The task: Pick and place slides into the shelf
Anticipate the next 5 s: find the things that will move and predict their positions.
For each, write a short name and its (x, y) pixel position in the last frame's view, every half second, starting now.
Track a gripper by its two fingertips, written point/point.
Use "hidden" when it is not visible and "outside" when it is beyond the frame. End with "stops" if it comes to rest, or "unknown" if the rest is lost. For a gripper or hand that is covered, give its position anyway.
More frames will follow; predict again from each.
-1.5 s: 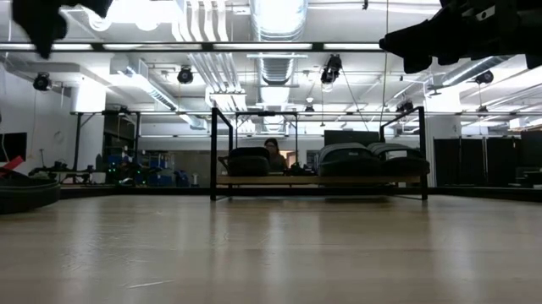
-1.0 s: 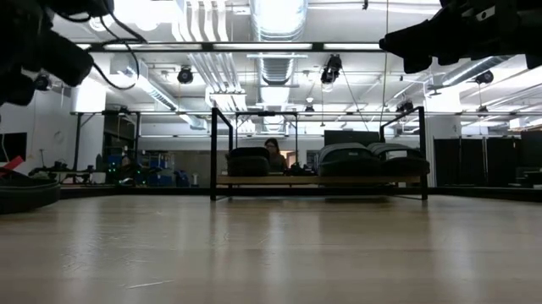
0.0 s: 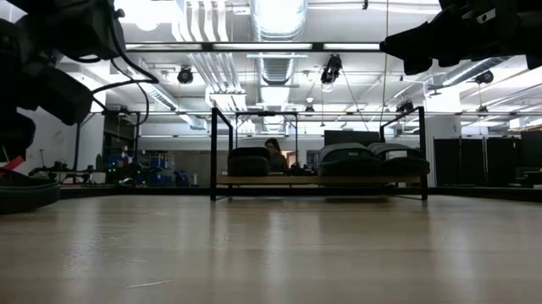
black slide sandal: (15, 193) (13, 179) (11, 164) (50, 128) (116, 78) (167, 48) (214, 23) (254, 3) (264, 2) (291, 2) (315, 2)
robot's left gripper: outside outside outside outside (115, 70)/(115, 70) (191, 2)/(191, 2) outside outside outside outside outside
robot's right gripper: (384, 43)/(381, 46) (385, 44)/(381, 47) (385, 44)/(381, 47) (385, 43)/(381, 46) (384, 40)/(380, 43) (383, 7)/(379, 10) outside outside outside outside outside

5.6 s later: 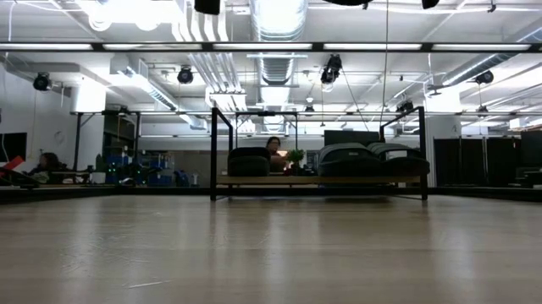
black slide sandal: (346, 0) hidden hidden hidden hidden (307, 24) (306, 15) (308, 16) (312, 14) (333, 9) (353, 4)
robot's left gripper: outside outside outside outside (249, 3)/(249, 9) (256, 27)/(256, 32) (256, 32)/(256, 37) (259, 33)/(259, 37) (262, 30)/(262, 35) (254, 8)/(258, 24) outside

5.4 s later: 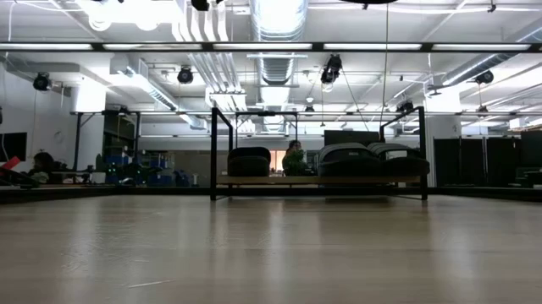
black slide sandal: (369, 0) hidden (286, 14) (307, 29) (313, 20) (316, 17) (319, 18) (326, 18) (324, 15) (315, 36) (304, 87)
robot's left gripper: outside outside (255, 10)/(256, 15) (279, 24)/(280, 30) (291, 16)/(291, 22) (292, 15)/(292, 21) (292, 14)/(292, 20) (287, 9)/(291, 25) outside outside outside
robot's right gripper: outside outside outside outside outside (332, 8)/outside (332, 15)/(332, 13) (335, 8)/(335, 8) (332, 1)/(332, 1) (320, 11)/(320, 11) (303, 68)/(303, 68)

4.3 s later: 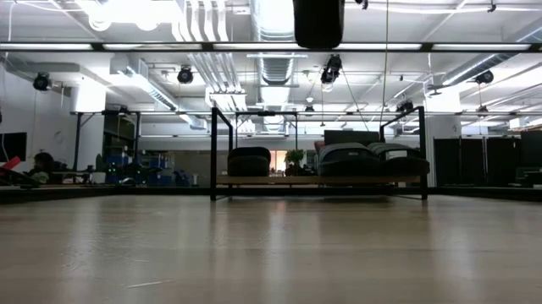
black slide sandal: (319, 15) (308, 67) (299, 112) (297, 130) (294, 148) (293, 153) (294, 157) stops
robot's right gripper: (326, 2)/(326, 2) (308, 43)/(308, 43) (296, 101)/(296, 101) (295, 124)/(295, 124) (291, 132)/(291, 132) (291, 143)/(291, 143) (292, 144)/(291, 142) (294, 140)/(293, 137) (294, 135)/(292, 130) (286, 139)/(283, 133) (284, 151)/(281, 144)

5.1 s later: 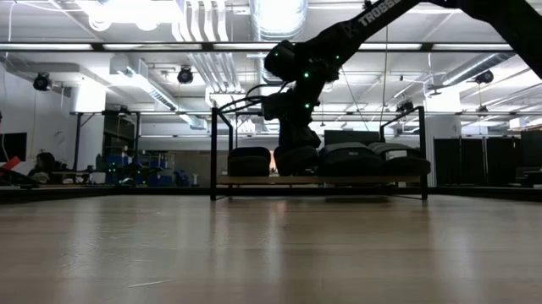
robot's left gripper: outside outside outside outside outside outside outside outside outside outside (186, 53)/(186, 53)
robot's right gripper: (283, 151)/(280, 144) (283, 145)/(282, 145) (281, 144)/(281, 144) (286, 149)/(285, 144) (284, 80)/(285, 81) outside (359, 48)/(359, 48) (409, 42)/(409, 42) (434, 52)/(434, 52) (432, 59)/(432, 59) (432, 60)/(432, 60)

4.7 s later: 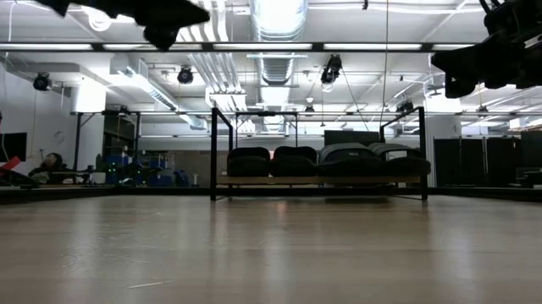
robot's left gripper: (211, 11)/(211, 10) (171, 75)/(171, 75) (148, 83)/(148, 83) (134, 83)/(134, 83) (132, 88)/(132, 88) stops
robot's right gripper: (432, 60)/(432, 60) (432, 60)/(432, 60) (429, 63)/(429, 63) (428, 66)/(428, 66) (429, 78)/(429, 78) stops

